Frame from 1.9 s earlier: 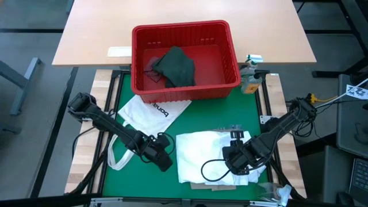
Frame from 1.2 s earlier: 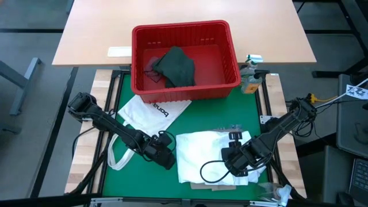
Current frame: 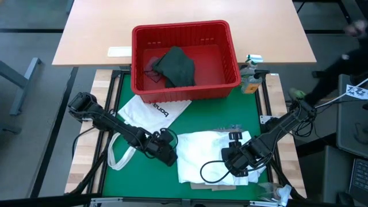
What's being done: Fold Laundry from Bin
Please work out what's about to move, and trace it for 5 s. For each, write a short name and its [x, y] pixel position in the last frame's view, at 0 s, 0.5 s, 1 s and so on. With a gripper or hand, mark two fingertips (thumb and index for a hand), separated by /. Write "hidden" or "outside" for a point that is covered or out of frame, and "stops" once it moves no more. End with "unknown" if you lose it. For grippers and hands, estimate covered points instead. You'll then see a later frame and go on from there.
robot's left gripper: [173, 148]/[176, 152] [173, 147]/[176, 151] [173, 148]/[176, 152] [172, 153]/[175, 156] [172, 152]/[175, 156] [172, 150]/[175, 154] [171, 150]/[177, 157] [173, 158]/[179, 165] [177, 156]/[184, 161] stops
robot's right gripper: [230, 158]/[229, 151] [230, 158]/[229, 151] [230, 158]/[229, 151] [230, 158]/[229, 151] [225, 162]/[224, 155] [215, 170]/[214, 163] [213, 172]/[212, 165] stops

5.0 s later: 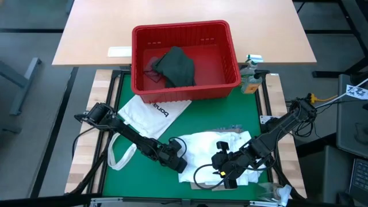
white cloth: [215, 158] [215, 158] [215, 158] [212, 156] [203, 152] [197, 153] [202, 153] [207, 153] [212, 154] [216, 155] [220, 156]
robot's left gripper: [179, 157]/[186, 163] [180, 159]/[183, 162] [181, 160]/[181, 160] [179, 153]/[179, 153] [171, 146]/[171, 146] [164, 153]/[164, 153] [167, 152]/[167, 152] [188, 154]/[188, 154] [200, 152]/[200, 152] [204, 145]/[204, 145] [228, 157]/[228, 157]
robot's right gripper: [213, 172]/[212, 165] [212, 173]/[211, 166] [212, 173]/[211, 166] [212, 172]/[211, 165] [212, 169]/[211, 161] [215, 166]/[214, 159] [219, 163]/[219, 155] [224, 158]/[223, 151] [225, 153]/[225, 146] [225, 150]/[225, 143] [231, 144]/[230, 136]

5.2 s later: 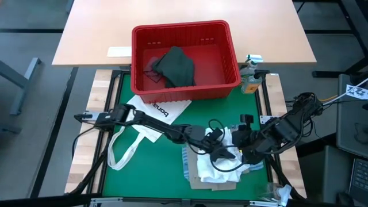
robot's left gripper: [234, 157]/[234, 157] [239, 147]/[239, 147] [238, 153]/[238, 154] [239, 159]/[237, 164] [231, 150]/[230, 156] [212, 133]/[212, 139] [206, 133]/[206, 139] [211, 139]/[211, 145] [211, 157]/[211, 163] [210, 164]/[209, 170] [210, 164]/[209, 171]
robot's right gripper: [233, 142]/[233, 134] [233, 142]/[233, 134] [232, 143]/[232, 135] [234, 146]/[234, 139] [238, 152]/[238, 144] [237, 139]/[239, 133] [237, 142]/[239, 136] [239, 144]/[241, 137] [236, 175]/[236, 167] [235, 183]/[235, 175] [234, 183]/[234, 175]

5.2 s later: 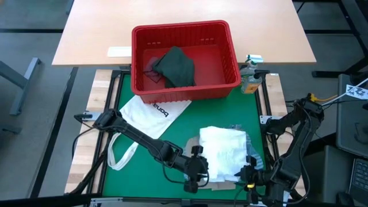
robot's left gripper: [209, 169]/[208, 176] [205, 177]/[203, 184] [208, 171]/[207, 178] [208, 169]/[208, 175] [203, 172]/[203, 177] [203, 176]/[203, 178] [209, 163]/[209, 164] [201, 162]/[201, 162] [205, 164]/[205, 164] [216, 144]/[216, 145] [205, 133]/[205, 133]
robot's right gripper: [234, 183]/[234, 175] [236, 184]/[236, 176] [240, 185]/[240, 177] [240, 183]/[240, 176] [240, 181]/[241, 174] [245, 189]/[245, 181] [235, 174]/[236, 167] [234, 176]/[234, 169] [239, 174]/[239, 167] [234, 152]/[236, 145] [233, 137]/[236, 131]

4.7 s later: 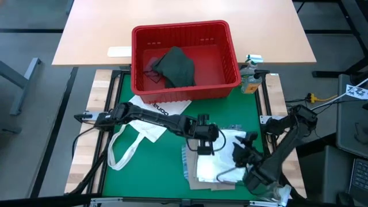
robot's left gripper: [213, 136]/[213, 136] [204, 134]/[204, 134] [205, 134]/[205, 134] [205, 162]/[205, 162] [204, 171]/[204, 171] [202, 177]/[202, 177] [206, 174]/[206, 174] [211, 154]/[211, 154] [192, 80]/[192, 80] [170, 37]/[173, 41] [166, 40]/[169, 43]
robot's right gripper: [233, 143]/[235, 137] [234, 139]/[236, 134] [238, 138]/[239, 133] [229, 166]/[230, 159] [227, 177]/[227, 170] [230, 183]/[230, 176] [235, 180]/[234, 173] [235, 171]/[234, 164] [225, 160]/[224, 154] [215, 132]/[213, 126] [220, 102]/[220, 96]

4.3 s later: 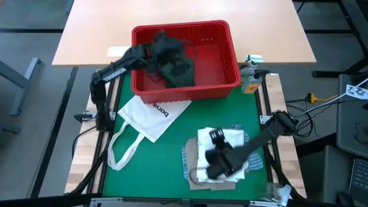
dark green garment: [177, 68] [177, 68] [177, 68] [177, 68] [177, 69] [180, 68] [183, 63] [183, 47] [168, 50] [148, 72] [159, 73]
human hand: outside outside outside [155, 174]/[153, 163] [155, 176]/[153, 165] [158, 177]/[155, 166] [164, 181]/[158, 170] outside outside outside outside
robot's left gripper: [180, 49]/[181, 51] [166, 35]/[169, 39] [167, 49]/[170, 52] [167, 52]/[170, 55] [170, 61]/[173, 63] [176, 61]/[176, 61] [188, 46]/[188, 46] [189, 19]/[189, 19] [160, 14]/[160, 14] [136, 47]/[136, 47] [160, 40]/[160, 40]
robot's right gripper: [218, 143]/[216, 138] [219, 113]/[218, 107] [217, 103]/[218, 97] [215, 105]/[215, 99] [215, 105]/[215, 99] [215, 105]/[215, 99] [218, 100]/[218, 94] [215, 86]/[216, 79] [216, 79]/[218, 73] [213, 77]/[215, 71] [204, 81]/[206, 74]

